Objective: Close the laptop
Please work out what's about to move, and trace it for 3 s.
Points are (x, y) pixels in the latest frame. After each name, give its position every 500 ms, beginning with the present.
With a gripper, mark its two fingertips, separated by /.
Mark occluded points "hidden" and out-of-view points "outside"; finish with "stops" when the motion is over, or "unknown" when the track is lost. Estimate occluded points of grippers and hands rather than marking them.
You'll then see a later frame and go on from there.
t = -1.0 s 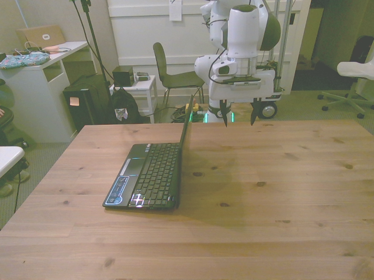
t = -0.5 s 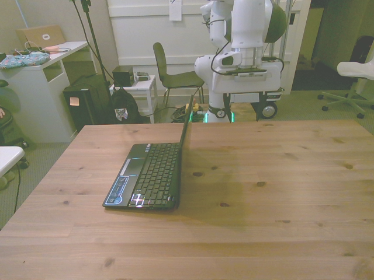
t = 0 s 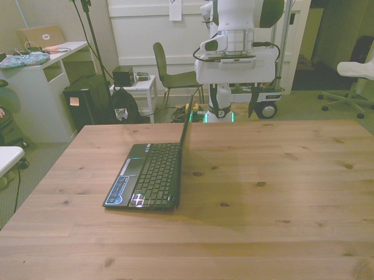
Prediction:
black laptop: (154, 167) (154, 167) (154, 167) (153, 167) (151, 169) (149, 172) (146, 175)
robot gripper: (217, 118)/(249, 118) (219, 125)/(254, 125) (223, 124)/(245, 123) (203, 123)/(212, 122) (180, 127)/(183, 127) (155, 139)/(157, 139) (129, 150)/(131, 150)

